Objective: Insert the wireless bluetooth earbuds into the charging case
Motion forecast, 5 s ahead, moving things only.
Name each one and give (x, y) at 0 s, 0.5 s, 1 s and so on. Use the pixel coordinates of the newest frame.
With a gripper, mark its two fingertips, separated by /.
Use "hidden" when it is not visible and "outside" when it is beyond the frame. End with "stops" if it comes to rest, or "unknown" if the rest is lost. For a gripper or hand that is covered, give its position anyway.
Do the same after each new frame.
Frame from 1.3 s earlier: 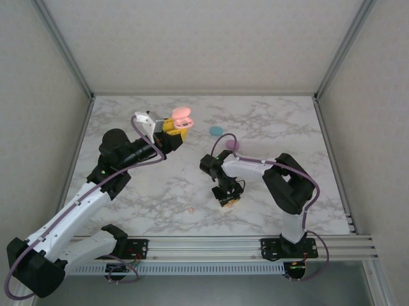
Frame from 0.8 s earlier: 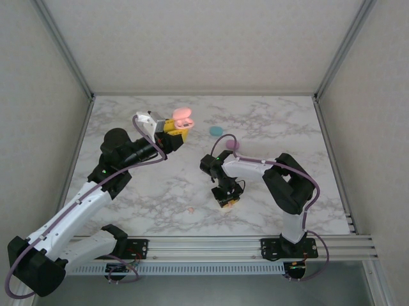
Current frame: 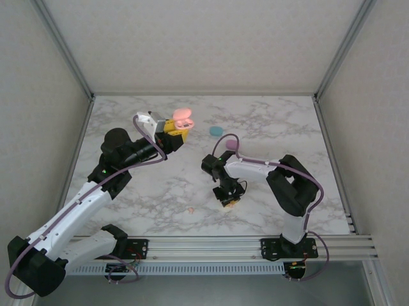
pink charging case: (183, 120) (185, 122) (186, 124) (188, 127) (192, 133) (194, 133) (194, 132) (194, 131) (194, 130) (195, 130) (190, 126)
pink earbud: (230, 205) (221, 185) (211, 165) (204, 147) (203, 138) (202, 135) (201, 135) (200, 134) (199, 133) (199, 134) (195, 130)
robot's left gripper: (180, 124)/(185, 129) (180, 125)/(186, 130) (180, 125)/(185, 131) (182, 132)/(187, 138) (188, 136)/(192, 143) (189, 137)/(193, 143) (190, 136)/(194, 142) stops
robot's right gripper: (226, 206)/(230, 205) (217, 173)/(220, 174) (204, 157)/(205, 159) (203, 141)/(204, 142) (202, 133)/(204, 134) (201, 132)/(202, 133) (199, 132)/(200, 133) (198, 130)/(199, 131) (197, 129)/(199, 130) (198, 129)/(201, 130) (201, 128)/(205, 130)

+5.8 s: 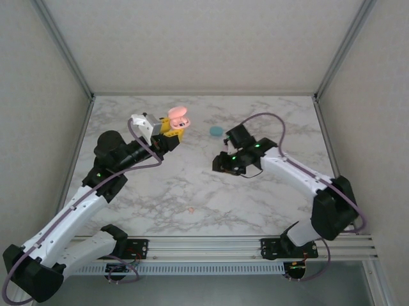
pink earbud: (190, 210) (190, 210) (190, 210) (193, 208) (206, 202) (230, 196) (233, 194) (231, 194) (229, 194) (227, 194) (225, 194)
robot's right gripper: (213, 170)/(221, 171) (186, 204)/(194, 204) (185, 212)/(193, 210) (185, 213)/(192, 211) (193, 206)/(197, 205) (230, 194)/(235, 194) (226, 195)/(232, 195) (223, 195)/(229, 195) (221, 195)/(227, 195) (218, 192)/(225, 192) (216, 190)/(223, 189)

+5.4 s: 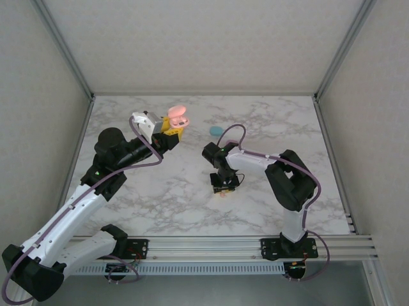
pink charging case: (178, 117) (178, 117) (178, 117) (181, 118) (184, 119) (194, 126) stops
robot's left gripper: (174, 121)/(180, 127) (174, 121)/(180, 127) (174, 122)/(180, 128) (174, 122)/(180, 128) (179, 123)/(185, 129) (190, 130)/(194, 137) stops
robot's right gripper: (217, 193)/(224, 193) (218, 194)/(224, 194) (218, 196)/(223, 195) (218, 191)/(222, 191) (209, 155)/(213, 155) (193, 130)/(196, 130) (188, 130)/(191, 130) (188, 128)/(191, 128) stops

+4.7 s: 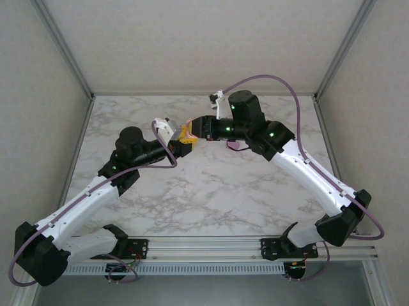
robot's left gripper: (190, 132)/(195, 138) (190, 131)/(195, 138) (190, 131)/(195, 138) (190, 131)/(194, 137) (192, 134)/(196, 141) (195, 136)/(199, 144) (195, 132)/(199, 139) (196, 128)/(200, 135) (197, 126)/(201, 132) (198, 129)/(202, 136) (197, 131)/(203, 140)
robot's right gripper: (188, 128)/(193, 128) (189, 129)/(193, 129) (187, 130)/(192, 130) (189, 131)/(195, 131) (209, 116)/(218, 117) (197, 115)/(209, 117) (206, 128)/(217, 131) (201, 124)/(205, 130) (200, 127)/(201, 131) (202, 129)/(203, 132) (204, 130)/(205, 134)

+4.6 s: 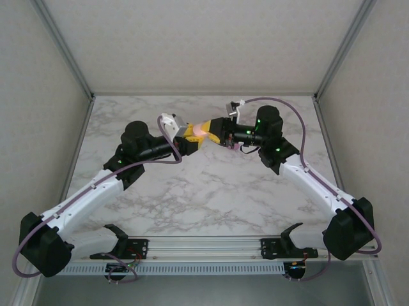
pink charging case: (201, 130) (203, 131) (213, 150) (213, 166) (217, 171) stops
robot's left gripper: (198, 130)/(202, 137) (196, 130)/(203, 140) (177, 122)/(190, 134) (171, 119)/(187, 131) (171, 120)/(187, 131) (160, 116)/(182, 127) (114, 133)/(138, 129) (106, 143)/(129, 137) (110, 138)/(133, 134) (110, 151)/(133, 148) (119, 153)/(140, 150)
robot's right gripper: (202, 129)/(203, 133) (204, 130)/(205, 133) (212, 147)/(215, 151) (210, 164)/(213, 168) (214, 168)/(222, 175) (242, 149)/(261, 158) (274, 153)/(296, 158) (264, 152)/(285, 152) stops

